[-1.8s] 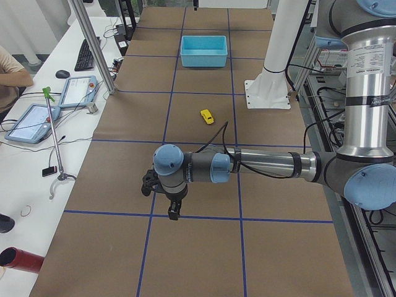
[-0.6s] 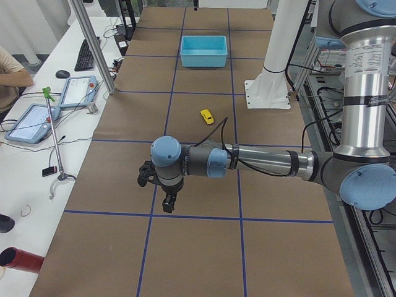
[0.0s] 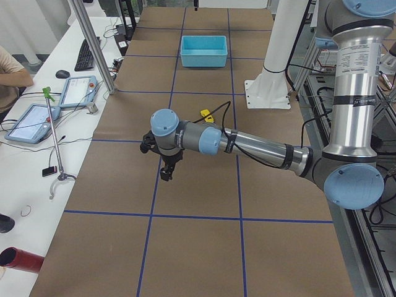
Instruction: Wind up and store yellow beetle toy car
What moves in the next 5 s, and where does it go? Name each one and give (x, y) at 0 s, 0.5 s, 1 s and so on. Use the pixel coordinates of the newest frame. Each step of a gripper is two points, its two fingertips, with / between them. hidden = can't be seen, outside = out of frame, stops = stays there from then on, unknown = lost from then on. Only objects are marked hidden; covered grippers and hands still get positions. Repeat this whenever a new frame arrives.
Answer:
robot's left gripper: (170, 178)/(180, 160) (175, 144)/(188, 132) (188, 117)/(203, 110) (191, 107)/(205, 103) (190, 107)/(205, 104) (196, 110)/(210, 107) (200, 112)/(214, 108) (200, 112)/(214, 109) (200, 114)/(213, 110) (202, 115)/(212, 113) (200, 113)/(208, 111)

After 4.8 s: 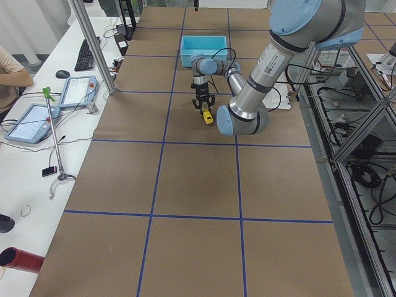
yellow beetle toy car: (207, 116) (199, 116) (192, 119) (187, 126) (182, 133) (181, 137) (182, 139) (183, 142) (184, 146) (184, 149) (184, 152)
robot's left gripper: (202, 115)/(209, 113) (197, 110)/(205, 109) (186, 117)/(195, 117) (179, 126)/(187, 126) (177, 130)/(185, 131) (179, 134)/(187, 134) (179, 135)/(187, 135) (180, 139)/(188, 140) (180, 143)/(189, 143) (181, 145)/(190, 146) (181, 148)/(190, 149)

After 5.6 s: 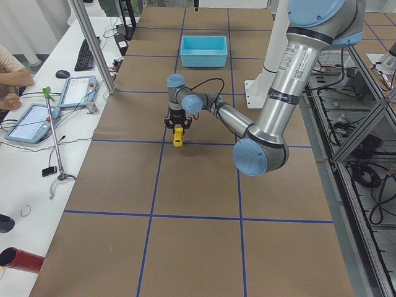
yellow beetle toy car: (178, 137) (179, 136) (180, 136) (181, 137) (182, 139) (182, 142) (183, 144) (183, 145) (183, 147) (184, 149) (184, 151)
robot's left gripper: (175, 133)/(183, 133) (178, 130)/(186, 131) (177, 131)/(186, 132) (178, 134)/(186, 135) (179, 136)/(187, 137) (179, 138)/(188, 139) (180, 140)/(188, 141) (180, 142)/(189, 143) (181, 144)/(189, 145) (181, 145)/(189, 146) (181, 147)/(190, 148)

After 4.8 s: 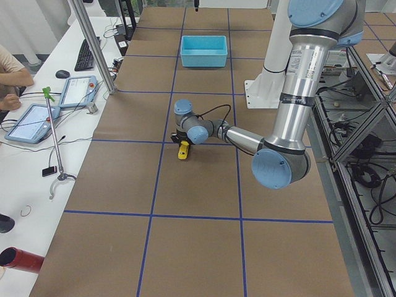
yellow beetle toy car: (184, 150) (184, 152) (184, 154) (188, 139) (194, 118) (201, 94) (208, 72) stops
robot's left gripper: (181, 146)/(189, 147) (181, 148)/(190, 149) (181, 150)/(189, 151) (178, 150)/(192, 152) (170, 154)/(186, 155) (162, 163)/(179, 159) (157, 172)/(172, 161) (151, 189)/(165, 174) (156, 213)/(165, 193) (163, 211)/(172, 190) (168, 214)/(176, 194)
robot's right gripper: (198, 12)/(199, 7) (198, 12)/(199, 7) (198, 12)/(199, 7) (198, 12)/(199, 7) (198, 12)/(199, 7) (197, 12)/(198, 7) (192, 10)/(192, 5) (190, 9)/(189, 4) (191, 10)/(188, 5) (201, 30)/(193, 24) (209, 48)/(196, 45)

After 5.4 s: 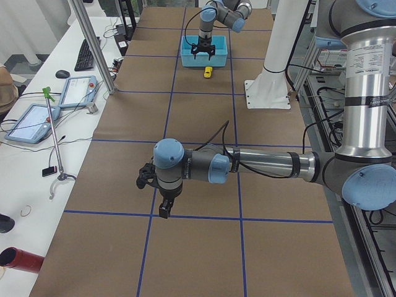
yellow beetle toy car: (208, 72) (208, 72) (208, 72) (208, 72) (208, 72) (208, 72) (206, 68) (205, 63) (204, 55) (206, 44) (207, 43)
robot's right gripper: (209, 61)/(196, 60) (210, 69)/(197, 69) (211, 70)/(199, 69) (213, 69)/(201, 68) (214, 70)/(201, 69) (215, 72)/(203, 71) (214, 73)/(204, 72) (210, 70)/(204, 69) (206, 56)/(200, 55) (209, 43)/(202, 43) (210, 46)/(204, 46)

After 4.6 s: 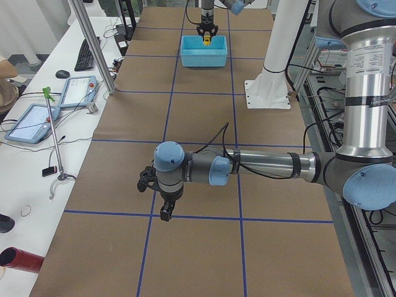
yellow beetle toy car: (207, 40) (207, 44) (207, 48) (208, 52) stops
robot's right gripper: (210, 42)/(204, 42) (209, 49)/(203, 49) (210, 55)/(204, 55) (211, 56)/(205, 56) (214, 48)/(202, 48) (205, 29)/(193, 26) (195, 5)/outside (194, 2)/outside (194, 6)/(194, 2) stops

